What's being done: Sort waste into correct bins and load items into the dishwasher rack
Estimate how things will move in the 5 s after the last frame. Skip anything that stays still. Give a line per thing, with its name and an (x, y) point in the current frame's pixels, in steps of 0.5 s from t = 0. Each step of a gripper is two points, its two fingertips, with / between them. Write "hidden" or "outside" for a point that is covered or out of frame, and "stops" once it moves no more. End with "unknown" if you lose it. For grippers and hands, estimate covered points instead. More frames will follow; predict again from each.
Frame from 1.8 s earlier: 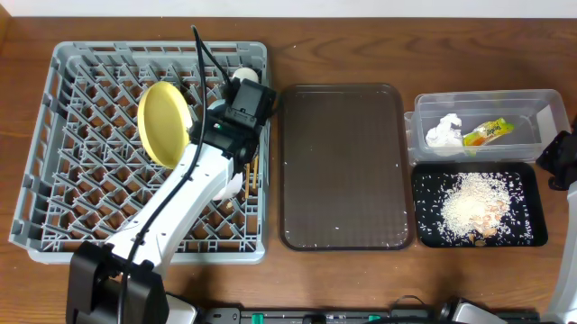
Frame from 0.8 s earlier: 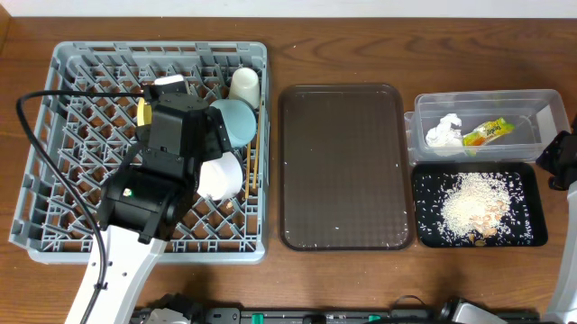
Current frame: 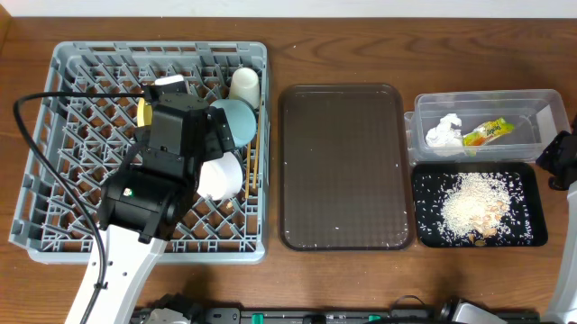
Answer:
left gripper: (150, 133)/(217, 128) (150, 133)/(217, 128) (150, 133)/(217, 128) (150, 133)/(217, 128) (150, 133)/(217, 128) (150, 133)/(217, 128) (150, 133)/(217, 128) (150, 133)/(217, 128) (150, 133)/(217, 128) (146, 134)/(213, 128) (129, 140)/(193, 130)
right gripper: (543, 162)/(564, 135) (543, 162)/(564, 135) (519, 178)/(548, 145) (504, 187)/(543, 157) (500, 188)/(555, 171) (497, 189)/(567, 184) (454, 181)/(523, 177) (417, 188)/(473, 177) (409, 194)/(460, 182) stops

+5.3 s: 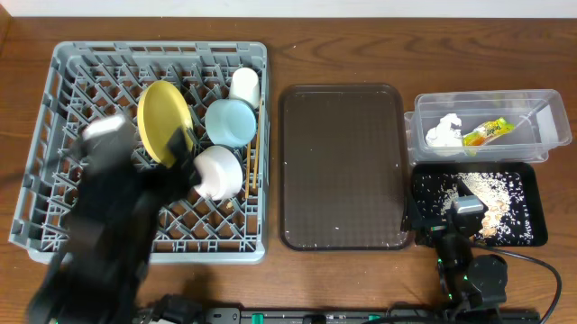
left gripper: (119, 144)/(180, 131) (70, 273)/(128, 255) (96, 234)/(147, 222) (126, 176)/(173, 170) (149, 174)/(192, 170) (162, 184)/(204, 177) (154, 181)/(204, 179) (156, 181)/(207, 179) (159, 184)/(209, 182) (153, 184)/(203, 181) (153, 184)/(203, 181)

